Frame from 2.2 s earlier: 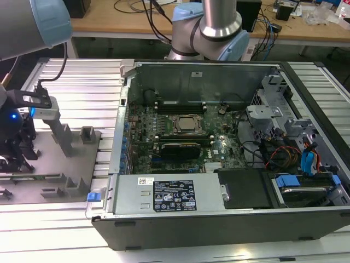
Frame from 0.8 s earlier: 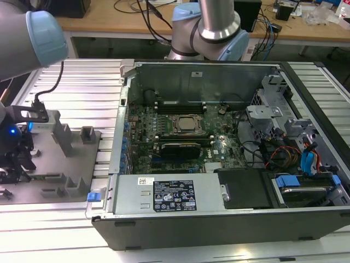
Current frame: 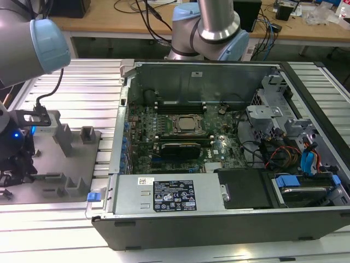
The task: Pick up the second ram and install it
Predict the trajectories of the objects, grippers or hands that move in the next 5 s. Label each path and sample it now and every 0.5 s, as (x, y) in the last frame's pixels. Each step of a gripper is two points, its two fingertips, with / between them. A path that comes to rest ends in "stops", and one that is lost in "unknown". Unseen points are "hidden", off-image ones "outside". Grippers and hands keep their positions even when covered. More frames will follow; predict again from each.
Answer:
green RAM stick: (30, 177) (30, 177) (30, 177) (30, 177) (29, 176) (28, 175) (26, 172) (24, 169) (22, 166) (20, 164) (18, 162)
black robot gripper: (31, 181)/(34, 173) (31, 178)/(32, 176) (31, 178)/(32, 176) (31, 178)/(32, 176) (31, 177)/(32, 175) (30, 176)/(31, 174) (28, 173)/(29, 171) (26, 170)/(27, 168) (24, 167)/(25, 165) (22, 164)/(23, 162) (20, 163)/(21, 161)

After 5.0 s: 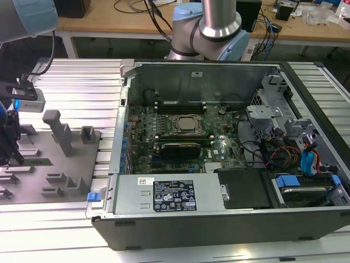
green RAM stick: (18, 162) (15, 159) (13, 156) (10, 153) (7, 149) (4, 144) (1, 139) (0, 135) (0, 131) (0, 128) (0, 124)
black robot gripper: (20, 163)/(21, 161) (17, 159)/(18, 157) (15, 157)/(16, 155) (12, 153)/(13, 151) (8, 149)/(9, 147) (5, 144)/(6, 142) (2, 141)/(3, 139) outside outside outside outside

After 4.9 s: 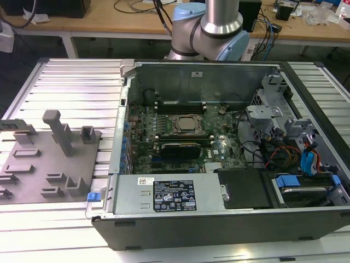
green RAM stick: (0, 125) (0, 120) (0, 115) (0, 107) (0, 100) (0, 98) (0, 96) (2, 95) (12, 89) (33, 85) (55, 82)
black robot gripper: outside outside outside outside outside outside outside outside (13, 89)/(14, 85) (33, 85)/(34, 82) (55, 83)/(56, 79)

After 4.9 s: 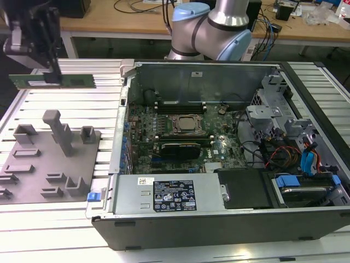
green RAM stick: (53, 82) (64, 83) (75, 85) (85, 87) (92, 88) (99, 89) (106, 89) (113, 90) (119, 90) (128, 90) (136, 90)
black robot gripper: (53, 82)/(54, 79) (64, 84)/(65, 81) (75, 86)/(76, 82) (85, 87)/(86, 84) (92, 88)/(93, 85) (99, 89)/(100, 86) (107, 90)/(107, 87) (113, 91)/(114, 88) (120, 91)/(120, 88) (128, 91)/(129, 88) (136, 90)/(137, 87)

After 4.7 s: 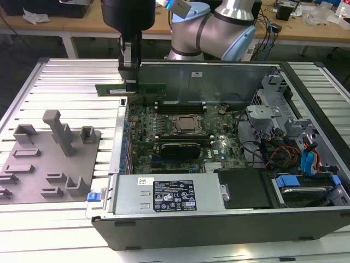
green RAM stick: (131, 90) (139, 90) (147, 91) (153, 91) (160, 92) (168, 93) (173, 94) (180, 97) (187, 101) (194, 103) (197, 104)
black robot gripper: (131, 90)/(132, 87) (140, 90)/(140, 87) (147, 91)/(147, 88) (154, 91)/(154, 88) (161, 92)/(161, 89) (169, 94)/(169, 90) (175, 95)/(175, 92) (182, 98)/(182, 95) (189, 101)/(189, 99) (196, 104)/(196, 101) (199, 105)/(199, 102)

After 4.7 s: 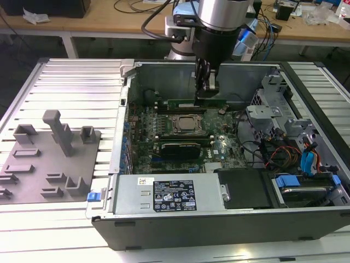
green RAM stick: (197, 104) (197, 105) (198, 105) (198, 106) (199, 106) (198, 108) (198, 110) (198, 112) (197, 115) (196, 117) (196, 119)
black robot gripper: (199, 105)/(199, 102) (199, 105)/(199, 102) (199, 106)/(199, 103) (200, 106)/(200, 104) (200, 107)/(200, 104) (200, 109)/(200, 106) (199, 110)/(199, 108) (198, 112)/(198, 110) (198, 116)/(198, 113) (197, 118)/(197, 115) (197, 119)/(197, 116)

